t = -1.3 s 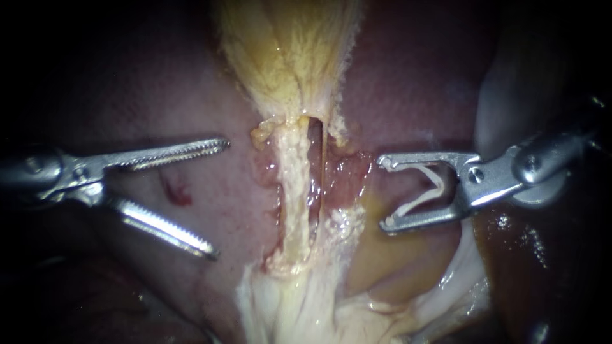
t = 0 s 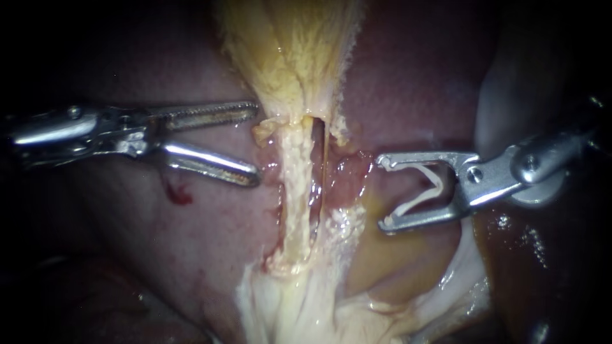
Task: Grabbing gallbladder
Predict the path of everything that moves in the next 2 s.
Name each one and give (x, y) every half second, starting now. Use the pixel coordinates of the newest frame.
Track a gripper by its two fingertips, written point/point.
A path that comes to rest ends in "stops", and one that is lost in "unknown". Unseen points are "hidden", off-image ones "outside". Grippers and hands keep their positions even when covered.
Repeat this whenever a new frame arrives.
left gripper: (258, 109)/(259, 179) (281, 116)/(281, 152) (292, 124)/(290, 142) (277, 120)/(274, 139) (218, 102)/(213, 122)

